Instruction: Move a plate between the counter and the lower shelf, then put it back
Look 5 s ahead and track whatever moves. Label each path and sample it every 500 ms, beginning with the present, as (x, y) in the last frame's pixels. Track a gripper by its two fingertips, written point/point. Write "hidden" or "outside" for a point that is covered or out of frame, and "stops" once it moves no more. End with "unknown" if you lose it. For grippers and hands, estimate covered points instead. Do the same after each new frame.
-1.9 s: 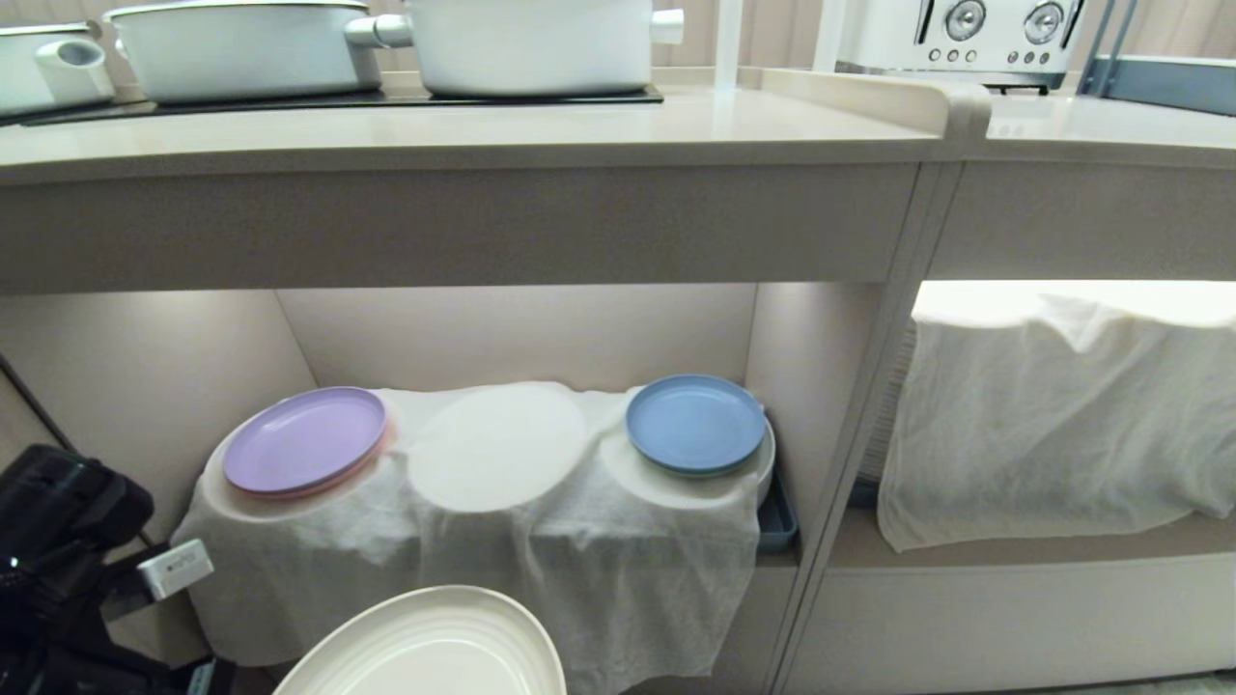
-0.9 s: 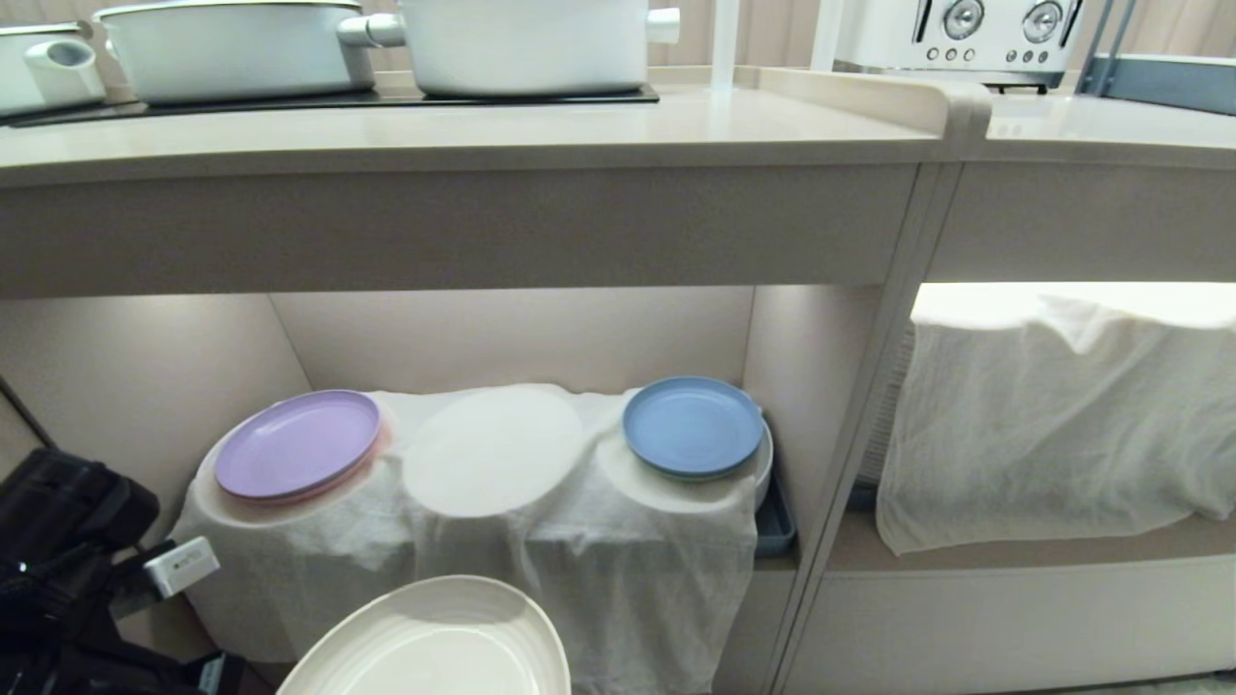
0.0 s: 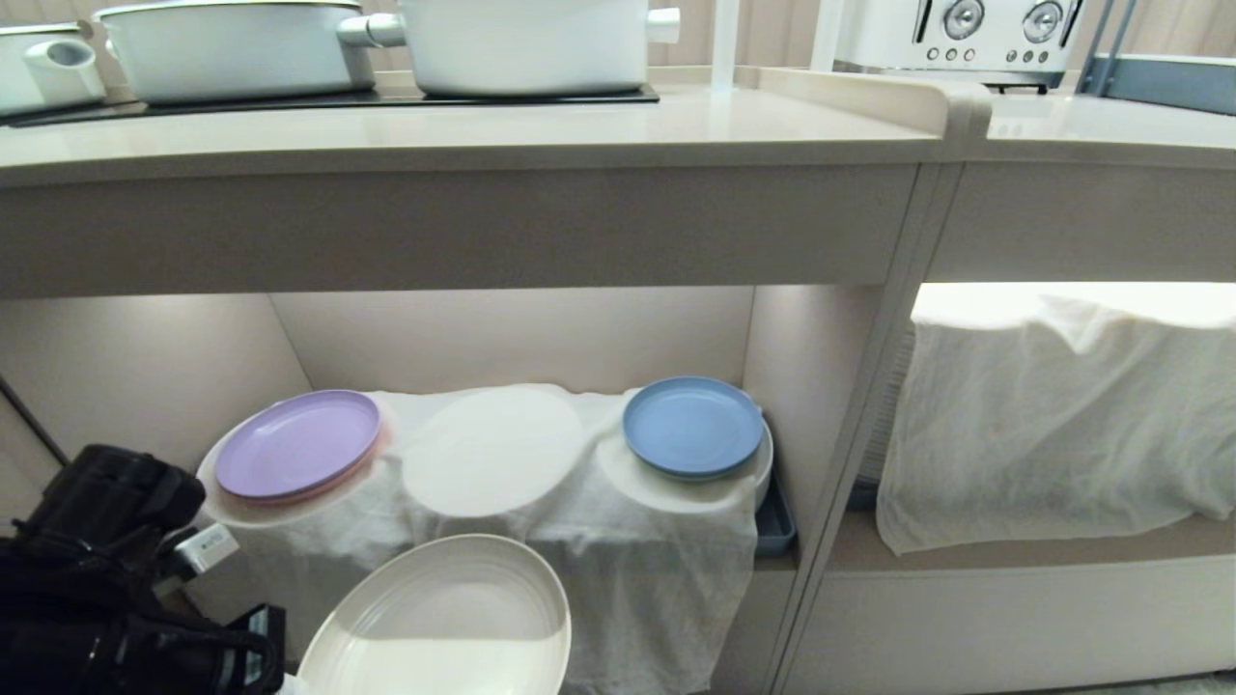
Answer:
cream plate: (435, 639) (450, 598) (466, 556) (481, 515) (488, 488) (487, 469) (489, 453) stops
robot's left gripper: outside (337, 658)/(342, 654) (368, 611)/(372, 607) (391, 562)/(395, 558) (410, 536)/(414, 532) (415, 517)/(418, 513) (422, 501)/(425, 497) (429, 490)/(431, 486) stops

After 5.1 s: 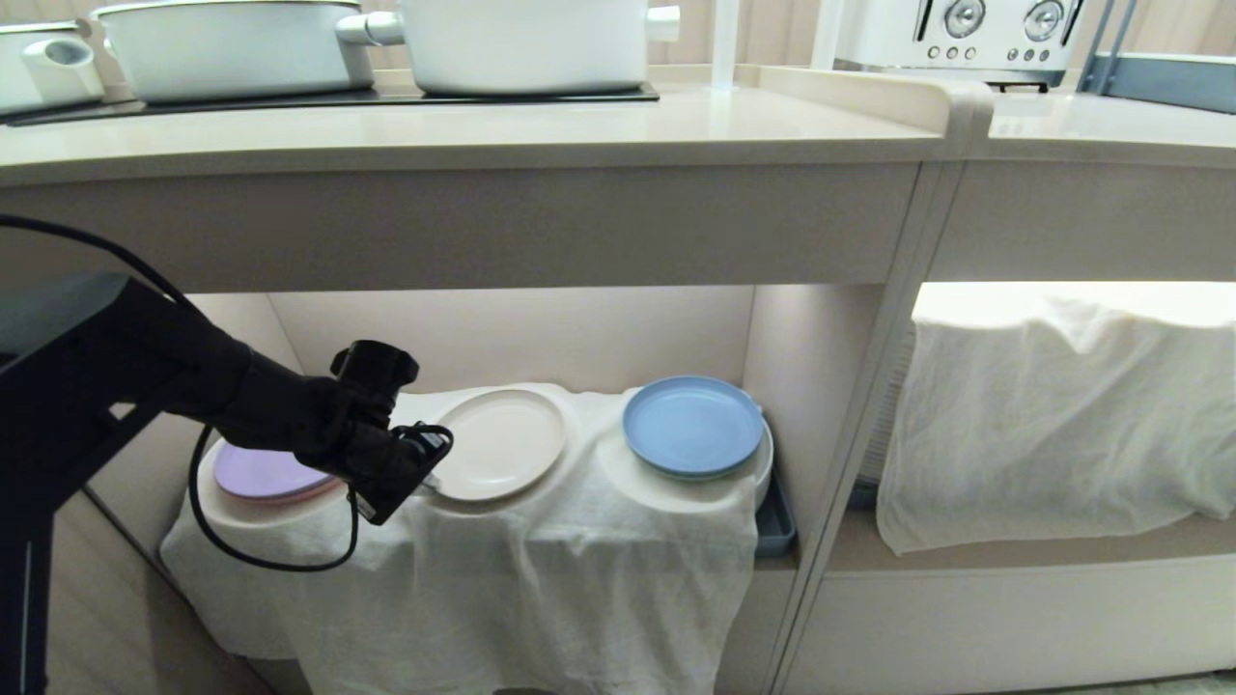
robot's left gripper: (434, 491)/(436, 488) (431, 494)/(439, 485) (417, 506)/(452, 464) (409, 504)/(457, 449) (408, 499)/(459, 437) (401, 503)/(456, 438) (386, 528)/(446, 457) (370, 552)/(436, 477) (380, 540)/(415, 500) (390, 532)/(392, 529) (378, 549)/(380, 546)

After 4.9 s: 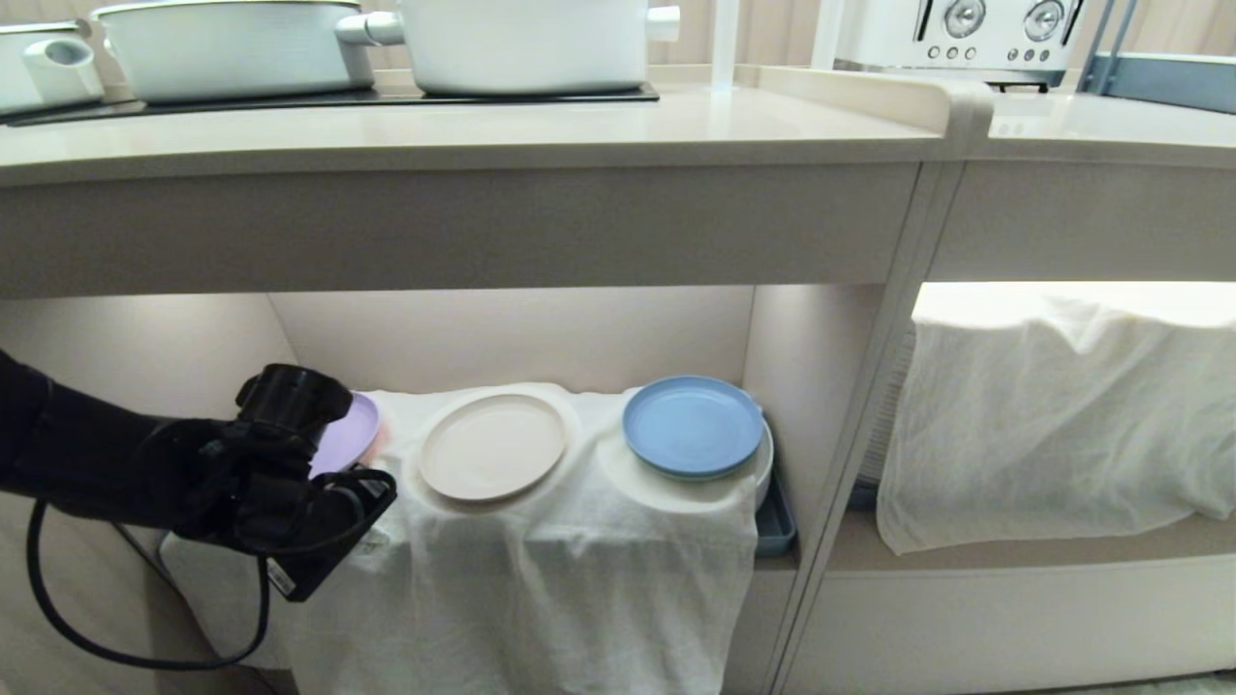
robot's left gripper: (380, 546)/(382, 544) (363, 578)/(366, 575) (344, 605)/(347, 602) (320, 624)/(323, 621) (254, 640)/(258, 637) (180, 632)/(184, 630) (76, 627)/(81, 626) outside outside outside outside

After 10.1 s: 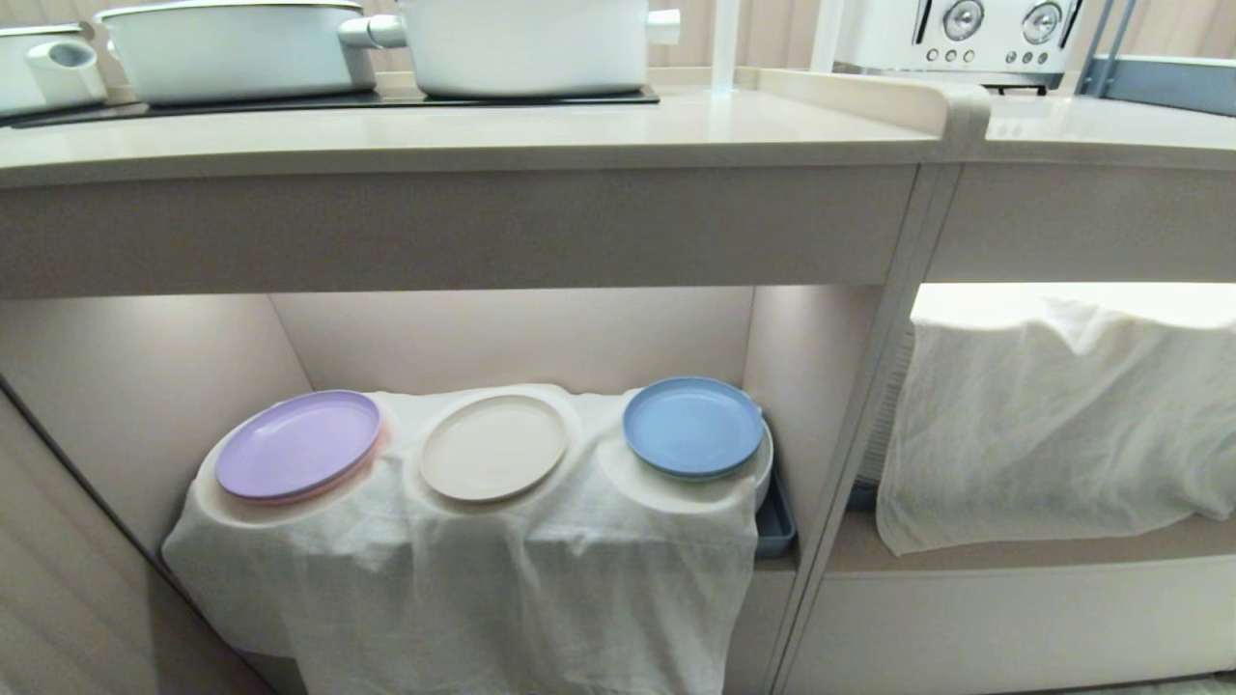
robot's left gripper: outside (116, 630)/(119, 629) (188, 580)/(191, 579) (245, 559)/(248, 557) (295, 531)/(297, 528) (340, 526)/(342, 524) (368, 513)/(370, 511) (385, 508)/(387, 507) (391, 509)/(393, 508) (388, 508)/(404, 491) (380, 504)/(421, 462)

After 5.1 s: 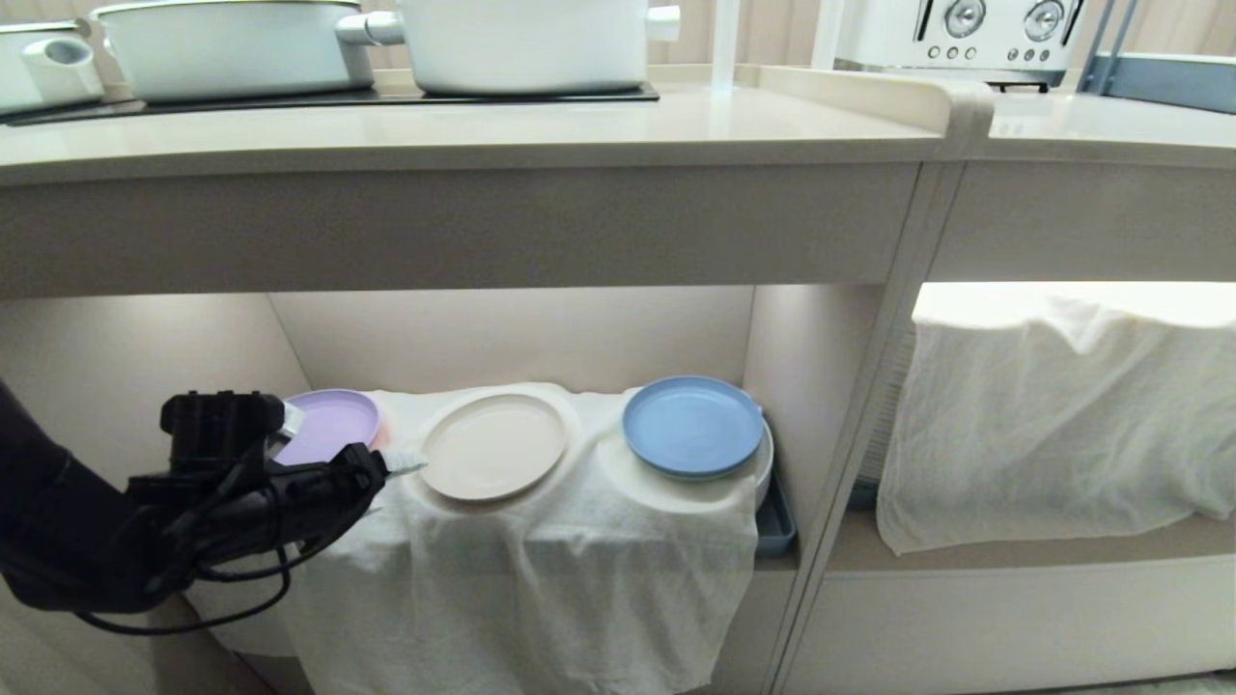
robot's left gripper: (380, 505)/(423, 461) (390, 505)/(439, 455) (399, 493)/(450, 442) (415, 491)/(466, 441) (419, 488)/(472, 439) (417, 487)/(474, 443) (422, 476)/(477, 434) (427, 475)/(483, 434) (430, 477)/(487, 438) stops

